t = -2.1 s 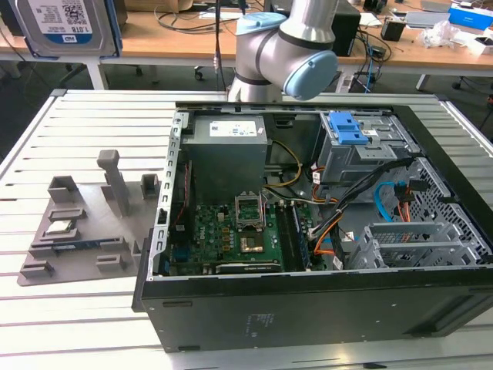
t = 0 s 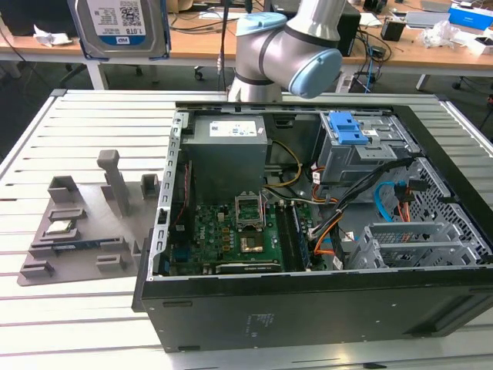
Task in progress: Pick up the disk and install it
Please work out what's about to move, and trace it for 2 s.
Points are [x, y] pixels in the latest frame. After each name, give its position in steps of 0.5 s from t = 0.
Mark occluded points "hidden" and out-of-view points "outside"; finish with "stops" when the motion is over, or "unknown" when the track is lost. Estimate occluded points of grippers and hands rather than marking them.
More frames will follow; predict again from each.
hard disk in blue caddy: [118, 18] [138, 19] [155, 19] [173, 19] [190, 19]

